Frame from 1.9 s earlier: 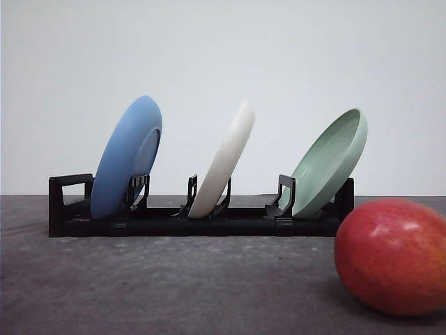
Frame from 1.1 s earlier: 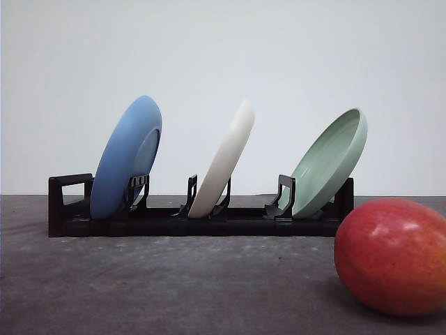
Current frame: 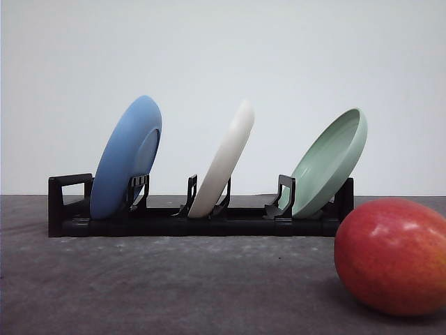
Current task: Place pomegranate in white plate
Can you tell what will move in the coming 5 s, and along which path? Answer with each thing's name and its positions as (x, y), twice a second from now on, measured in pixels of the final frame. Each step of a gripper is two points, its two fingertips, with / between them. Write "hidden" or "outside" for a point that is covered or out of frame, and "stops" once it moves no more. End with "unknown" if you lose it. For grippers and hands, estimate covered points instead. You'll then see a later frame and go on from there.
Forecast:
white plate: (222, 160) (222, 160) (222, 160) (222, 160) (222, 160) (222, 160) (220, 159) (217, 133) (203, 70) (141, 87) (117, 127)
robot's left gripper: outside outside (27, 53)/(42, 35) (167, 81)/(187, 73) (234, 118)/(255, 116) (241, 147)/(259, 148) (250, 149)/(251, 149) (245, 101)/(246, 100) outside (146, 1)/(147, 1) (116, 110)/(116, 110)
robot's right gripper: outside (445, 48)/outside stops

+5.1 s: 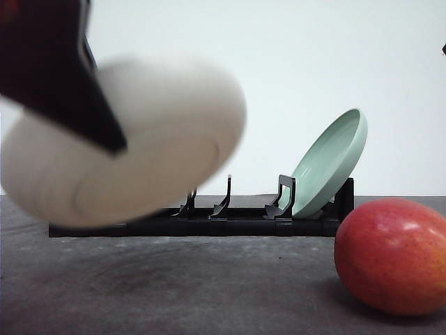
white plate: (123, 142) (124, 230) (125, 274) stops
red pomegranate: (397, 256) (397, 256) (397, 256) (397, 256) (397, 256) (397, 256) (397, 256) (398, 254) (406, 237) (275, 199) (154, 216)
robot's left gripper: (121, 146)/(121, 147) (114, 259)/(111, 269) (129, 237)/(117, 275) (108, 132)/(126, 120) (9, 74)/(33, 64) outside/(10, 65) stops
robot's right gripper: (445, 48)/outside (445, 48)/outside (445, 48)/outside (445, 48)/outside (435, 40)/outside (413, 85)/outside (355, 182)/(410, 199) (350, 265)/(408, 268) (375, 273)/(420, 274) (215, 182)/(258, 193) (99, 243)/(150, 243)

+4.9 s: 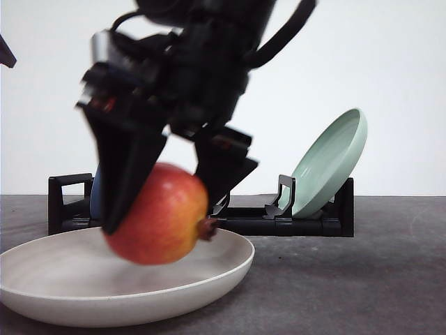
red pomegranate: (156, 214) (144, 228) (130, 236) (128, 237) (130, 237) (133, 238) stops
robot's left gripper: outside/(9, 66) outside/(9, 66) outside/(9, 66) outside/(9, 66) outside/(9, 66) outside/(8, 68) outside outside outside outside outside
robot's right gripper: (109, 235)/(159, 237) (94, 258)/(148, 256) (78, 252)/(149, 251) (86, 158)/(147, 178) (259, 120)/(300, 147) (381, 88)/(425, 111) (414, 92)/(415, 92) stops

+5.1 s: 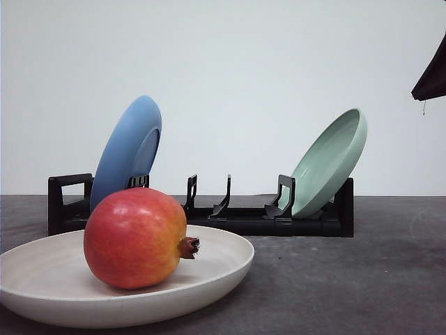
robot's right gripper: (414, 91)/(415, 92) (414, 91)/(415, 92) outside outside stops

